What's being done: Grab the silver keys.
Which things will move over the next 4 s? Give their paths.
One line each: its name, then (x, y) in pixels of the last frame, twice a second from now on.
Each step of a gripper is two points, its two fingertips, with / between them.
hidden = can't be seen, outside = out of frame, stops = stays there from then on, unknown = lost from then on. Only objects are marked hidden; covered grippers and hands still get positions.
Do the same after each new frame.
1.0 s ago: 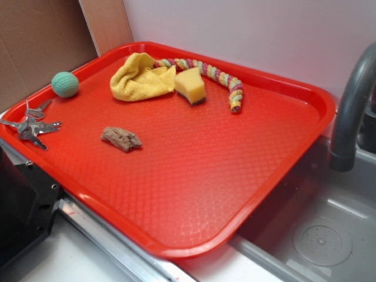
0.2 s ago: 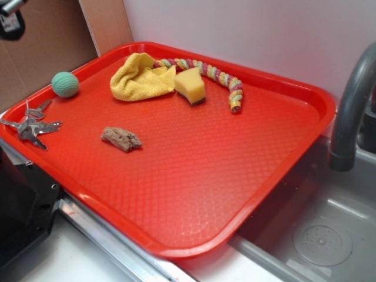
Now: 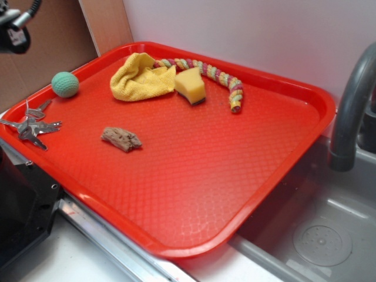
silver keys: (33, 125) (33, 125) (33, 125) (33, 125) (33, 125) (35, 123) (46, 111) (73, 61) (96, 14)
robot's right gripper: outside/(21, 50) (9, 78)/(52, 84) (14, 74)/(54, 83) (4, 93)/(44, 99) (8, 107)/(47, 112) (31, 116)/(60, 120) (39, 110)/(50, 111) (77, 25)/(85, 26) outside

